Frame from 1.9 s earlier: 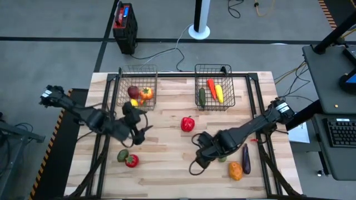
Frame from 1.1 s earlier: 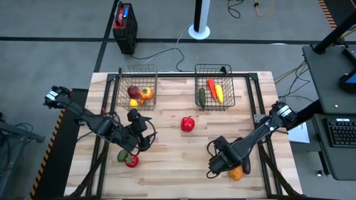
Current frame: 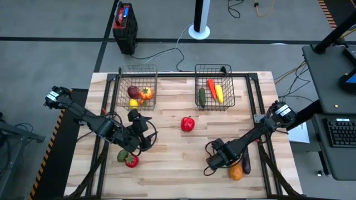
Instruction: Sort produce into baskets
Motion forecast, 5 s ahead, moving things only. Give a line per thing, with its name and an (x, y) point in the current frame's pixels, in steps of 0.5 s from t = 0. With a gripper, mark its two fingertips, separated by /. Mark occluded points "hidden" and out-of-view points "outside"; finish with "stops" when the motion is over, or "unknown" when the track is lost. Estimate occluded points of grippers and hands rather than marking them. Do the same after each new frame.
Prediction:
green lime: hidden hidden hidden (181, 144) (179, 138) (179, 138) (179, 138) (179, 138) (172, 128) (156, 104) hidden
robot's left gripper: (152, 119)/(157, 131) (153, 120)/(158, 132) (161, 132)/(163, 145) (164, 135)/(164, 148) (172, 133)/(173, 146) (175, 131)/(178, 143) (180, 131)/(183, 143) (181, 133)/(182, 140) (179, 132)/(181, 139) (162, 107)/(165, 113) (143, 84)/(148, 88)
robot's right gripper: (217, 161)/(226, 155) (213, 160)/(221, 155) (191, 155)/(195, 147) (176, 146)/(179, 136) (176, 142)/(179, 133) (176, 142)/(179, 132) (176, 142)/(179, 132) (176, 143)/(179, 133) (176, 142)/(180, 129) (177, 141)/(183, 127) (177, 141)/(183, 127)

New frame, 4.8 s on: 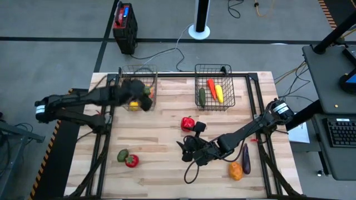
green lime: (146, 90) hidden hidden hidden hidden hidden (149, 83) stops
robot's left gripper: (146, 89)/(150, 93) (142, 80)/(146, 84) (143, 80)/(147, 85) (144, 74)/(148, 79) (144, 75)/(150, 82) (150, 87)/(155, 95) (152, 116)/(156, 126) (155, 130)/(158, 141) (157, 133)/(160, 145) (155, 131)/(158, 143) (155, 129)/(157, 141)
robot's right gripper: (177, 141)/(183, 127) (177, 141)/(183, 127) (177, 140)/(183, 126) (177, 140)/(183, 126) (177, 140)/(183, 127) (178, 140)/(184, 127) (177, 140)/(183, 127) (176, 140)/(182, 127) (178, 155)/(183, 142) (201, 174)/(208, 163) (231, 177)/(240, 166)

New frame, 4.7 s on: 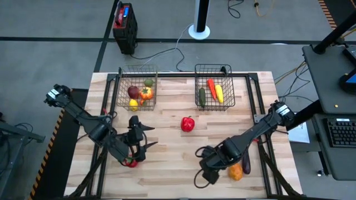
orange-brown potato: (235, 171) hidden hidden (235, 171) (235, 171) (235, 171) (232, 168) (216, 157) (198, 126) (203, 90) (211, 79)
robot's right gripper: (213, 176)/(220, 166) (234, 178)/(243, 167) (230, 176)/(240, 164) (231, 173)/(241, 164) (232, 177)/(242, 169) (229, 177)/(239, 169) (229, 176)/(237, 169) (210, 166)/(217, 158) (190, 133)/(197, 124) (200, 94)/(209, 88) (206, 82)/(215, 78)

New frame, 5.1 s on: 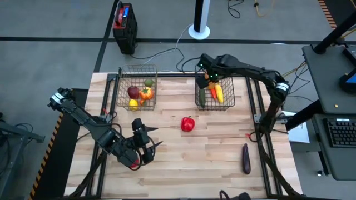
robot's left gripper: (158, 129)/(162, 141) (157, 127)/(162, 138) (157, 127)/(162, 139) (157, 127)/(162, 139) (157, 127)/(162, 139) (157, 129)/(161, 141) (157, 130)/(161, 141) (157, 131)/(161, 143) (145, 158)/(146, 169) (128, 159)/(130, 170) (126, 154)/(126, 166)
robot's right gripper: (205, 83)/(214, 79) (204, 83)/(213, 79) (201, 85)/(210, 81) (200, 85)/(210, 80) (201, 85)/(211, 80) (196, 89)/(206, 82) (196, 134)/(203, 123) (206, 162)/(213, 150) (207, 167)/(213, 155) (200, 165)/(206, 152) (163, 167)/(165, 152)

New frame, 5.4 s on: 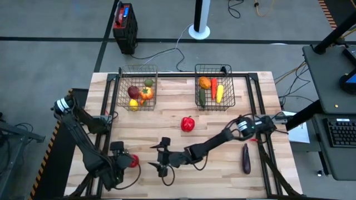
red tomato with green stem: (132, 161) (133, 162) (135, 164) (136, 164) (137, 163) (138, 163) (139, 163) (147, 158) (158, 158) (162, 160) (164, 161)
robot's left gripper: (125, 155)/(125, 166) (128, 158)/(127, 170) (131, 161)/(131, 172) (132, 159)/(132, 170) (132, 159)/(132, 169) (133, 159)/(134, 170) (134, 160)/(135, 170) (134, 156)/(135, 167) (141, 150)/(144, 161) (151, 158)/(152, 170) (155, 161)/(155, 172)
robot's right gripper: (148, 164)/(150, 149) (140, 167)/(141, 152) (139, 171)/(139, 156) (140, 171)/(140, 157) (140, 170)/(140, 156) (140, 170)/(140, 157) (139, 169)/(139, 157) (146, 165)/(146, 153) (158, 164)/(159, 151) (160, 164)/(161, 151) (165, 169)/(166, 155)

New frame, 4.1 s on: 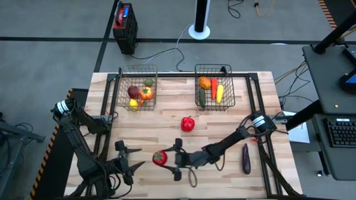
red tomato with green stem: (160, 158) (162, 160) (165, 161) (167, 159) (170, 158) (172, 157) (174, 159) (173, 158) (173, 157) (172, 154) (172, 151)
robot's left gripper: (142, 150)/(145, 161) (151, 157)/(152, 168) (157, 161)/(156, 173) (161, 151)/(161, 163) (165, 152)/(164, 164) (169, 151)/(166, 162) (173, 152)/(170, 165) (173, 151)/(170, 164) (174, 150)/(171, 164) (173, 151)/(171, 162) (174, 148)/(172, 159)
robot's right gripper: (160, 165)/(160, 151) (160, 165)/(161, 151) (167, 170)/(168, 156) (171, 168)/(173, 154) (171, 164)/(174, 150) (171, 163)/(174, 150) (171, 163)/(174, 150) (171, 163)/(174, 149) (170, 161)/(174, 148) (170, 161)/(174, 147) (169, 160)/(174, 145)

